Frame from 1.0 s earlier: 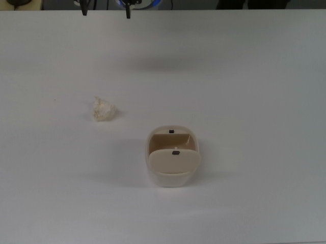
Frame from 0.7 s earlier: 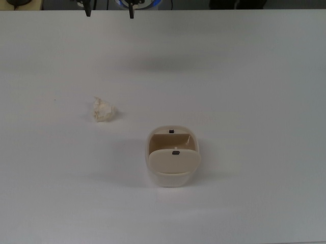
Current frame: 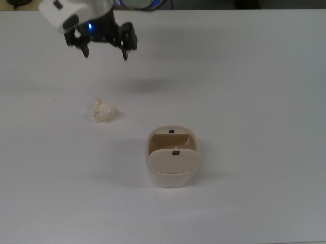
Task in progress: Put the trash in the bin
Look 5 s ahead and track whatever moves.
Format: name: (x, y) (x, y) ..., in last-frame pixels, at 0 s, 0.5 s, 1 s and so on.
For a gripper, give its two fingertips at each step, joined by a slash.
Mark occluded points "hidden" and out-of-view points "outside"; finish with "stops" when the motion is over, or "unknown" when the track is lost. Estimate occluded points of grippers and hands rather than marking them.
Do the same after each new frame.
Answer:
crumpled white tissue: (104, 110) (104, 110) (104, 110) (106, 116) (104, 117) (129, 107) (167, 130) hidden (182, 149) stops
gripper: (90, 57)/(126, 59) (94, 89)/(125, 92) (99, 108)/(126, 110) (111, 113)/(122, 114) (112, 111)/(113, 112) (130, 86)/(130, 86) (176, 111)/(177, 110) (167, 123)/(183, 121) (134, 91)/(169, 90) (102, 30)/(141, 34) (90, 25)/(128, 30)

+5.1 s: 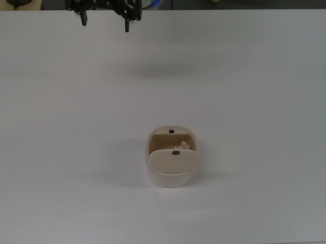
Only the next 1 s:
gripper: (88, 24)/(126, 30) (79, 12)/(118, 18) (75, 10)/(115, 17)

